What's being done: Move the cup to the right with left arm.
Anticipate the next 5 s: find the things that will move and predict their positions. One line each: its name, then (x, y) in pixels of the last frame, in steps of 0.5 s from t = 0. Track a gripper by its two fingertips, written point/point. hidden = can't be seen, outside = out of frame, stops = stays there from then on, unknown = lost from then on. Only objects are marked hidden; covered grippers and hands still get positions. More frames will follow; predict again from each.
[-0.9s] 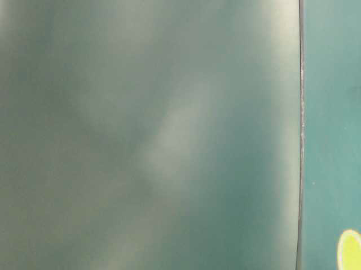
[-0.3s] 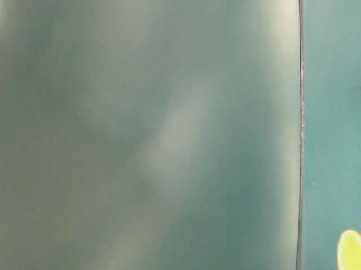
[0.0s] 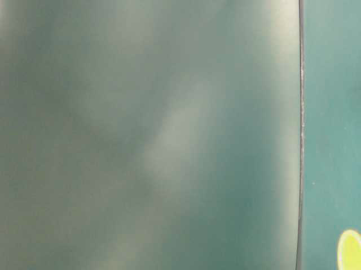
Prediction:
yellow-orange plastic cup: (356, 256) (356, 256) (356, 256) (356, 256) (356, 256) (353, 241) (346, 216) (340, 191) (331, 128) (331, 71) (324, 10)
black and white robot gripper: outside outside outside outside outside outside outside (356, 179)/(333, 178) (349, 120)/(328, 125) (350, 57)/(329, 68) (334, 0)/(316, 8)

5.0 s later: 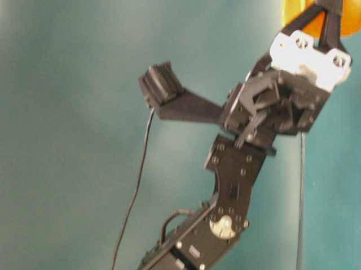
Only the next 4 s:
yellow-orange plastic cup: (324, 10) (320, 1) hidden hidden hidden hidden hidden hidden hidden

